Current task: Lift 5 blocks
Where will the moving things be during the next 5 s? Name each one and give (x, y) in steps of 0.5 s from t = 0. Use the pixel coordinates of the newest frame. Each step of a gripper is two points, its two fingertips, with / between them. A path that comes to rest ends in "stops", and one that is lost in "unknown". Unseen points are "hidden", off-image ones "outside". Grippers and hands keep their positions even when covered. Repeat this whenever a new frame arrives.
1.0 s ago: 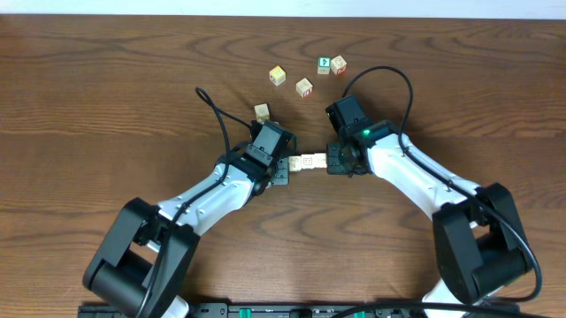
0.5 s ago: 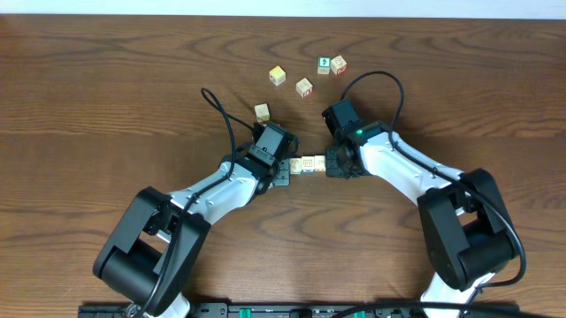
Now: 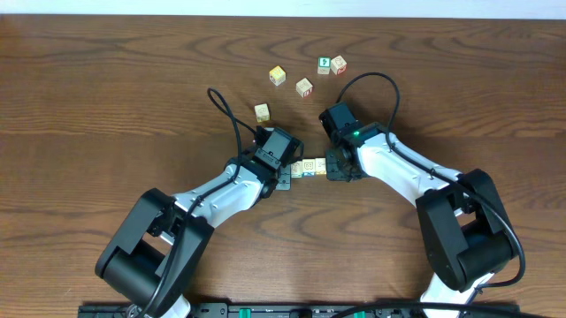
robot's left gripper: (282, 163)/(288, 163) (277, 162)/(292, 164) (272, 159)/(287, 160) (228, 122)/(253, 122) (123, 124)/(174, 122) (57, 242)/(113, 238) (54, 273)/(108, 267) (64, 279)/(117, 273) (71, 274)/(123, 267) (65, 280)/(117, 268) (72, 205)/(119, 188)
robot's right gripper: (343, 171)/(345, 171) (349, 173)/(349, 173) (357, 164)/(357, 164) (383, 122)/(383, 122) (421, 86)/(426, 86) (493, 163)/(509, 165) (506, 237)/outside (497, 243)/(564, 258) (500, 246)/outside (491, 271)/(558, 287) (490, 274)/(557, 290)

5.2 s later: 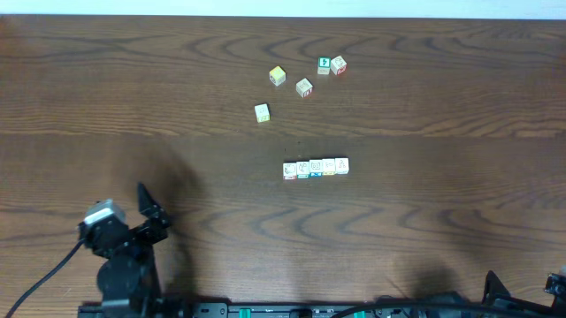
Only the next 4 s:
robot's left gripper: (103, 191)/(144, 176) (115, 191)/(153, 178) stops
robot's right gripper: (490, 274)/(558, 290) (490, 274)/(558, 290) (490, 274)/(558, 290) (516, 241)/outside (477, 188)/(529, 204) (433, 184)/(482, 195) (427, 189)/(475, 198) stops

